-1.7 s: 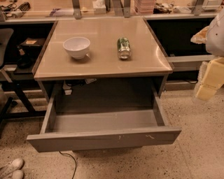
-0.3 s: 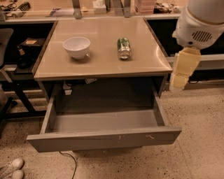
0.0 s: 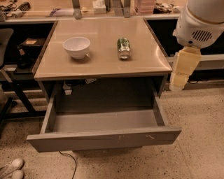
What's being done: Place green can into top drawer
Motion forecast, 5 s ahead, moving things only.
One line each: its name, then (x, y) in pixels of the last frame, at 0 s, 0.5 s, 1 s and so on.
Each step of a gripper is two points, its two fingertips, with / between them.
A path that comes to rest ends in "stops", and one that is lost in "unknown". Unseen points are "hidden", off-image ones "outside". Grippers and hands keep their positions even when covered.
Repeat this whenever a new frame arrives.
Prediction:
robot gripper with yellow fingers: (175, 89)/(173, 34) (162, 81)/(168, 32) (152, 70)/(164, 30) (145, 61)/(162, 27) (143, 60)/(161, 27) (134, 54)/(155, 29) (124, 49)/(150, 31) (120, 46)/(147, 30) (117, 45)/(144, 32) (114, 45)/(142, 35) (112, 45)/(140, 37)

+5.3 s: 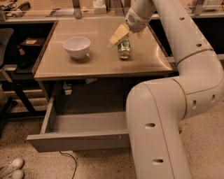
green can: (124, 48) (124, 48) (124, 48) (124, 48) (122, 48) (119, 48) (117, 47) (116, 46) (118, 43) (123, 44) (128, 49)
robot gripper with yellow fingers: (110, 46)/(139, 37) (108, 47)/(137, 39) (106, 49)/(136, 41) (105, 52)/(135, 44) (109, 54)/(131, 47) (113, 56)/(127, 49) (115, 57)/(125, 49) (114, 55)/(125, 47) (117, 52)/(127, 44) (121, 54)/(132, 46) (127, 59)/(138, 50)

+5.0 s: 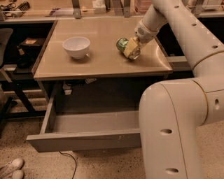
green can: (128, 49) (132, 48) (136, 48) (139, 49) (141, 55) (143, 61) (141, 77) (136, 86) (132, 94) (122, 104) (115, 111)
robot gripper with yellow fingers: (127, 59)/(138, 50) (130, 58)/(141, 50) (133, 57)/(144, 49) (136, 59)/(147, 50) (138, 65)/(150, 56) (140, 71)/(152, 61) (138, 87)/(150, 77) (133, 96)/(145, 85) (129, 104)/(141, 94) (120, 113)/(131, 103) (113, 120)/(123, 110)

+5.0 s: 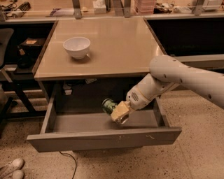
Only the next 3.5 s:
green can: (115, 111) (110, 114) (107, 116) (106, 116) (104, 117) stops
robot gripper with yellow fingers: (113, 120)/(123, 110) (108, 123)/(118, 113) (105, 125)/(115, 115) (103, 125)/(113, 115) (101, 126)/(111, 116) stops

